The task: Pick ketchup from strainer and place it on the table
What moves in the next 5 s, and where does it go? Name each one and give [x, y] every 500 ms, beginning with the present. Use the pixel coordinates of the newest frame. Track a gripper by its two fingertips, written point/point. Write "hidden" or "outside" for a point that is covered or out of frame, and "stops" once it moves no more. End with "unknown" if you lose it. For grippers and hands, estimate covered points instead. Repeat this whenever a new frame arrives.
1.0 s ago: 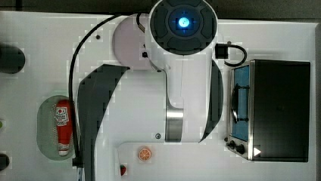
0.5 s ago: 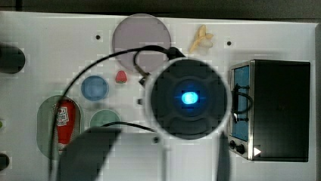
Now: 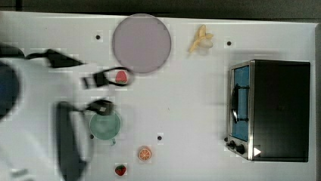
red ketchup bottle: hidden [64, 126] [64, 126] [64, 126] hidden hidden [49, 124] [42, 116] [94, 93] hidden hidden
gripper: [105, 104]/[74, 91] [46, 123]/[16, 122] [50, 117]/[23, 119] [67, 114]/[44, 114] [75, 117]/[54, 116] [71, 118]/[57, 117] [54, 119]/[38, 115] [45, 109]/[26, 105] [100, 83]/[81, 78] [179, 77]/[163, 68] [201, 94]/[188, 84]

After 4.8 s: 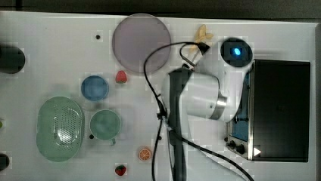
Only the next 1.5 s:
gripper: [200, 89]/[187, 80] [185, 98]/[172, 90] [173, 110]/[155, 101] [189, 94]/[168, 82]

